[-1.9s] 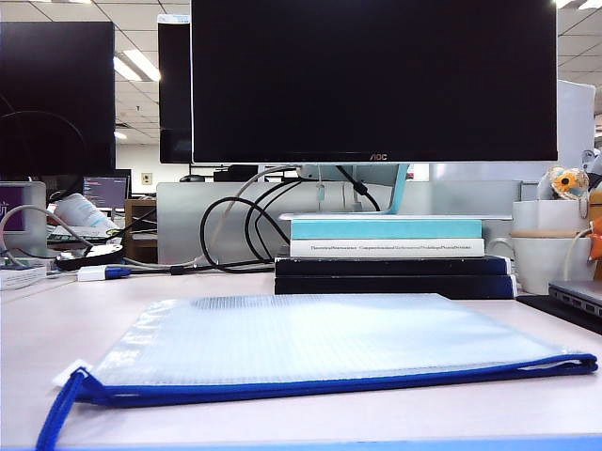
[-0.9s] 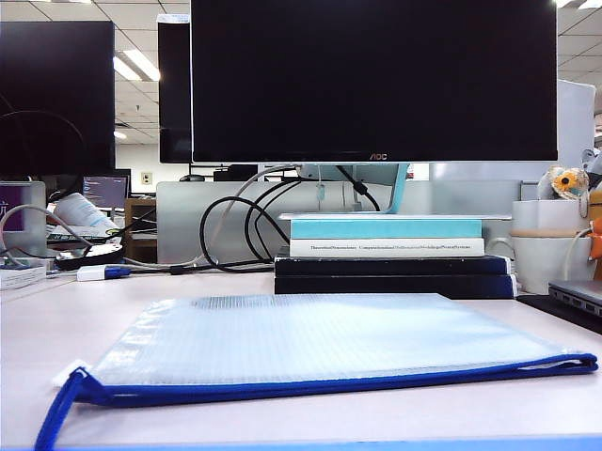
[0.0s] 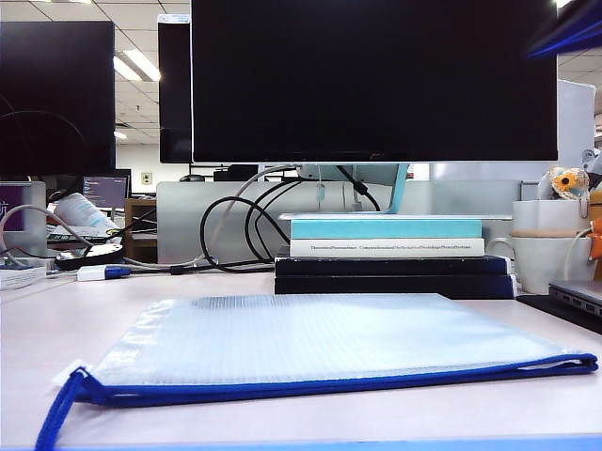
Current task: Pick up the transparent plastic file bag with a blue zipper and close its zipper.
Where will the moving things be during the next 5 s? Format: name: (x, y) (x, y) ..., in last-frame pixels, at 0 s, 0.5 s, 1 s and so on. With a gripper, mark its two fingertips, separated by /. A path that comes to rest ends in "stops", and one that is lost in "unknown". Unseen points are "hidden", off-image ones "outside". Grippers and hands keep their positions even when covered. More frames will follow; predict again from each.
transparent mesh file bag with blue zipper: (315, 346) (315, 346) (315, 346) (315, 346) (315, 346) (315, 346) (314, 338) (310, 317) (307, 296) (306, 255) (305, 237)
robot's left gripper: outside outside outside outside outside outside outside (36, 75)/(16, 73) (68, 55)/(33, 78) (180, 124)/(151, 136) (212, 87)/(203, 98)
robot's right gripper: (545, 46)/(548, 50) (329, 144)/(332, 147) (205, 200)/(232, 218) (25, 307)/(81, 330) (24, 341)/(82, 361) (9, 399)/(68, 414) (32, 402)/(39, 404) (92, 197)/(98, 200) (185, 114)/(190, 118) (173, 15)/(177, 20) (180, 8)/(185, 12)

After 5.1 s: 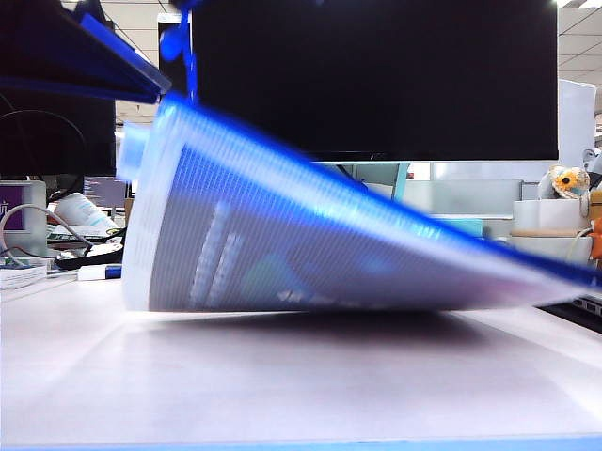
transparent mesh file bag with blue zipper: (305, 235) (299, 212) (297, 212) (276, 205) (246, 175) (225, 180) (221, 190) (210, 260) (197, 362) (212, 363) (213, 363)
robot's left gripper: (214, 94)/(205, 105) (228, 93)/(223, 101) (241, 133)/(240, 136) (237, 139)/(237, 140) (217, 77)/(217, 77) (195, 94)/(195, 95) (186, 110)/(186, 111) (187, 93)/(196, 102) (185, 95)/(199, 96) (194, 67)/(223, 57) outside
robot's right gripper: outside outside outside outside (333, 70)/(336, 71) (531, 181)/(534, 180) (555, 182)/(558, 181) (451, 166)/(494, 182) (551, 190)/(598, 195) (404, 89)/(437, 139) (467, 33)/(506, 54)

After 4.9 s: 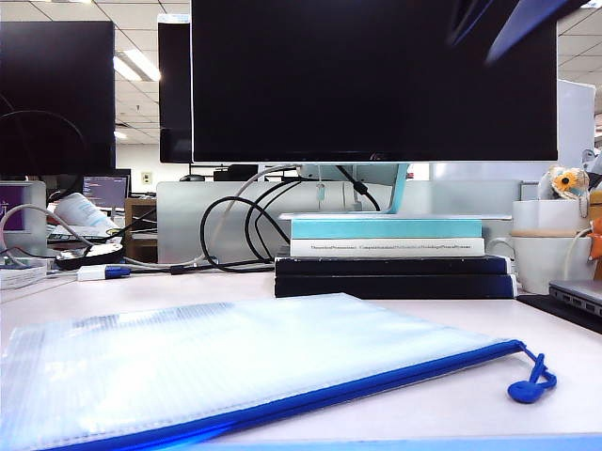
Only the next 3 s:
robot's right gripper: (460, 45)/(498, 67) outside outside outside outside outside outside

